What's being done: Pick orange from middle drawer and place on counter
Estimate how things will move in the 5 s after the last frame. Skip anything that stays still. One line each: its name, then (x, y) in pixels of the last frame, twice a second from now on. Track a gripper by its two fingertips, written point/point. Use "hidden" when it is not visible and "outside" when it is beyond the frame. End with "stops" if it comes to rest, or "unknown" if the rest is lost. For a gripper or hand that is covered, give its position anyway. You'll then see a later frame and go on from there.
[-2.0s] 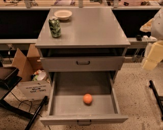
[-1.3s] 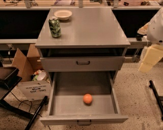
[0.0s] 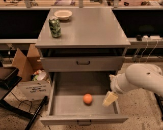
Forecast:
orange: (88, 99) (88, 99) (88, 99) (88, 99) (88, 99) (88, 99) (88, 99) (86, 101) (86, 101) (90, 87) (95, 74)
robot gripper: (104, 105)/(110, 76) (101, 104)/(108, 76) (94, 104)/(101, 78) (87, 104)/(95, 80) (84, 103)/(91, 82) (83, 106)/(89, 87) (82, 109)/(87, 92) (82, 106)/(85, 95) (82, 106)/(85, 95) (87, 93)/(90, 81) (92, 81)/(94, 68)

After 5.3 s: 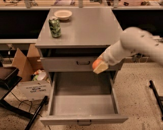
orange: (98, 65) (98, 47) (98, 29) (97, 18) (94, 20) (95, 24) (96, 26) (96, 26) (96, 25) stops
robot gripper: (95, 72)/(97, 59) (94, 54)/(98, 40) (93, 35)/(98, 22) (92, 23)/(98, 10) (89, 25)/(95, 13) (90, 29)/(96, 18) (91, 31)/(97, 20) (91, 31)/(97, 20) (90, 32)/(98, 18) (88, 34)/(101, 16) (90, 27)/(102, 8)

